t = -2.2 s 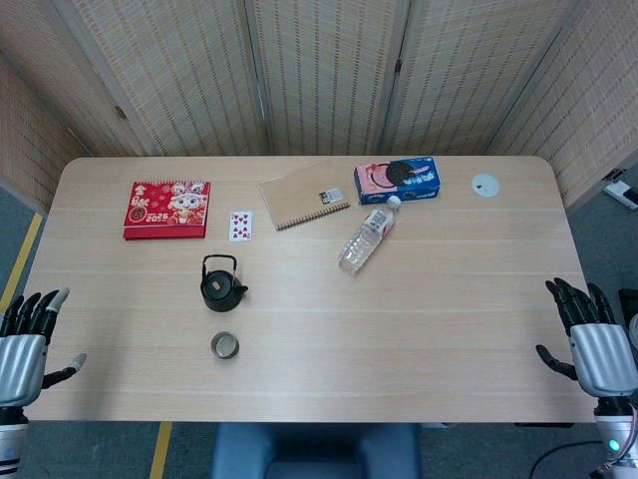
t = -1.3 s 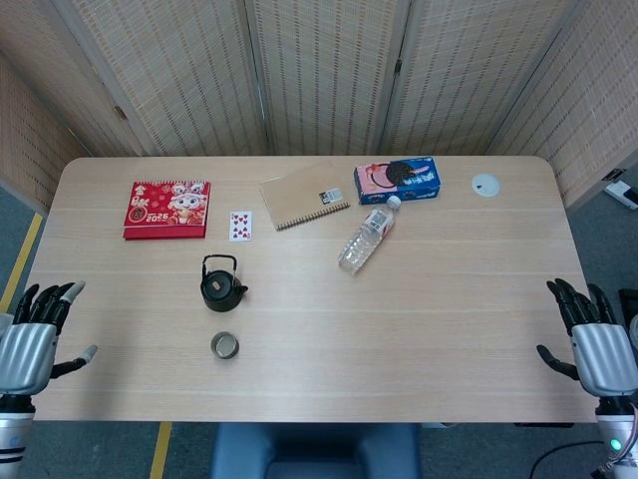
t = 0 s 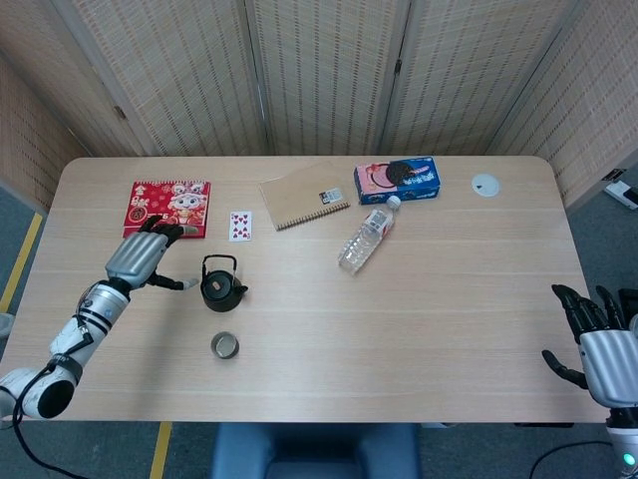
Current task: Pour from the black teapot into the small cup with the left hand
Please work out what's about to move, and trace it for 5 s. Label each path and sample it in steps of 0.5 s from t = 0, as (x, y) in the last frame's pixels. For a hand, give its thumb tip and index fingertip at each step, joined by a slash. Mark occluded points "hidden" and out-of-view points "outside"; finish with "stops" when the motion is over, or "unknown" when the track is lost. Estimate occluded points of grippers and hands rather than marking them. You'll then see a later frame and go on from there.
black teapot: (222, 287) (222, 287) (222, 287) (222, 288) (222, 292) (222, 294) (220, 296) (223, 295) (226, 284) (229, 273) (229, 271)
left robot hand: (195, 281)/(196, 230) (219, 274)/(211, 236) (234, 276)/(220, 251) (244, 277)/(230, 256) (247, 283)/(233, 264) (237, 300)/(227, 270) (218, 321)/(225, 269) (207, 323)/(232, 269) (209, 308)/(233, 253) (208, 300)/(228, 248) (198, 308)/(215, 265)
right robot hand: (544, 352)/(553, 286) (548, 353)/(559, 287) (548, 351)/(560, 285) (551, 351)/(563, 286) (552, 352)/(564, 287) (549, 353)/(562, 288) (550, 354)/(563, 289) (551, 355)/(564, 290) (554, 356)/(568, 291) stops

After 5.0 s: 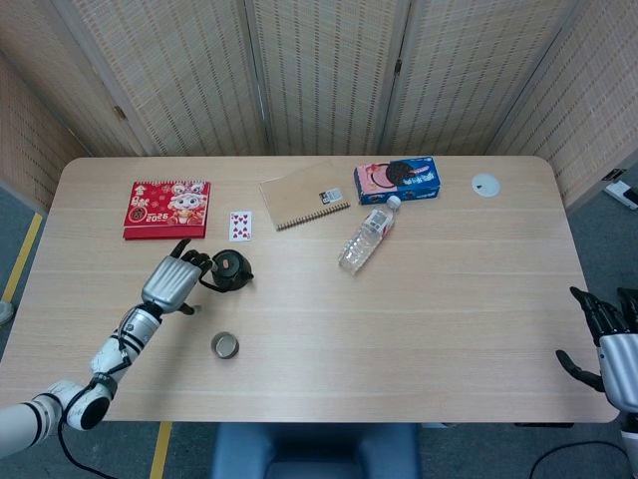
black teapot: (229, 271) (229, 271) (229, 271) (229, 273) (229, 274) (229, 277) (225, 280) (220, 283) (218, 288) (216, 292) (210, 287)
left robot hand: (198, 308)/(215, 265) (206, 320)/(222, 279) (208, 319)/(224, 279) (211, 323)/(226, 282) (210, 325)/(226, 285) (208, 326)/(221, 294) (206, 324)/(212, 300) (206, 319)/(213, 285) (221, 312)/(217, 285) (235, 303)/(217, 289) (232, 290)/(210, 281)
right robot hand: (558, 352)/(571, 288) (558, 352)/(571, 289) (560, 354)/(573, 290) (561, 354)/(574, 290) (564, 355)/(579, 292) (565, 356)/(581, 292) stops

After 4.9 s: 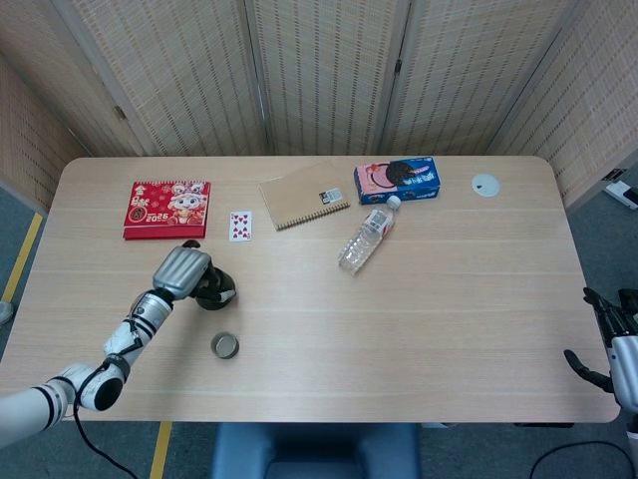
black teapot: (212, 287) (203, 285) (195, 286) (190, 288) (186, 299) (186, 313) (189, 323) (191, 325) (189, 323) (184, 320) (178, 318)
left robot hand: (234, 292)/(212, 282) (222, 282)/(203, 279) (210, 282)/(197, 281) (205, 284)/(193, 284) (201, 296)/(189, 295) (202, 311)/(190, 307) (204, 324)/(193, 317) (208, 331)/(197, 321) (208, 331)/(197, 322) (203, 329)/(192, 320) (198, 330)/(187, 321)

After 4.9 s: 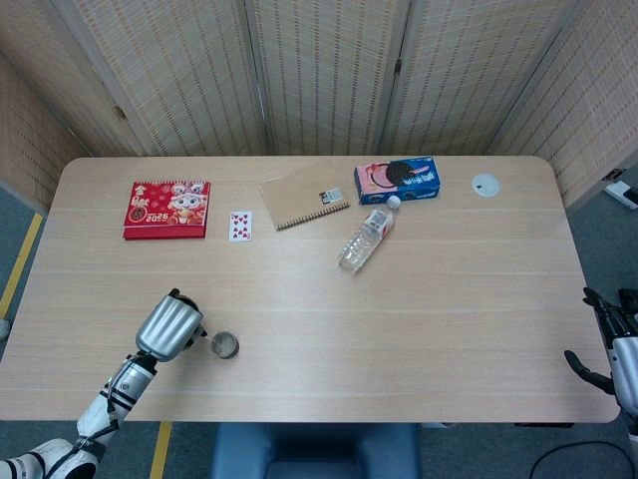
black teapot: (178, 318) (175, 316) (176, 316) (177, 316) (182, 318) (191, 318) (201, 313) (206, 299) (205, 287) (199, 282) (196, 282)
left robot hand: (198, 329)/(187, 320) (196, 331)/(186, 321) (197, 331)/(187, 321) (198, 331)/(188, 321) (203, 330)/(192, 321) (209, 324)/(196, 317) (212, 313)/(196, 310) (220, 291)/(201, 290) (222, 274)/(202, 277) (219, 269)/(199, 272) (217, 269)/(198, 268)

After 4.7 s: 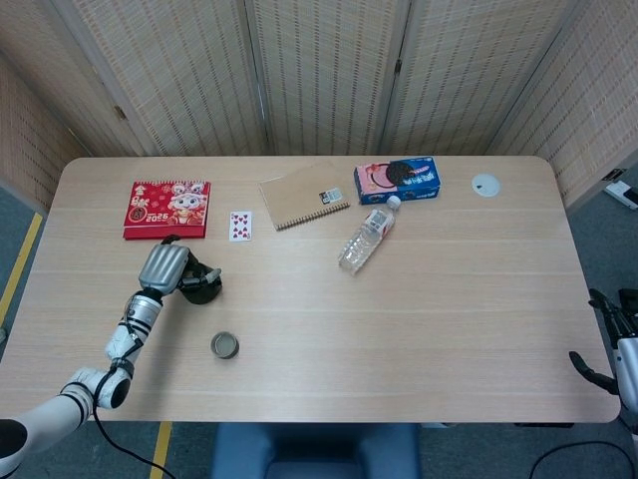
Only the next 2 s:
left robot hand: (219, 270)/(199, 272) (215, 268)/(197, 266) (213, 267)/(200, 257) (200, 262)/(189, 236) (135, 292)/(126, 252)
right robot hand: (571, 353)/(590, 290) (573, 356)/(593, 292) (575, 357)/(595, 294) (574, 356)/(594, 291) (555, 353)/(565, 287)

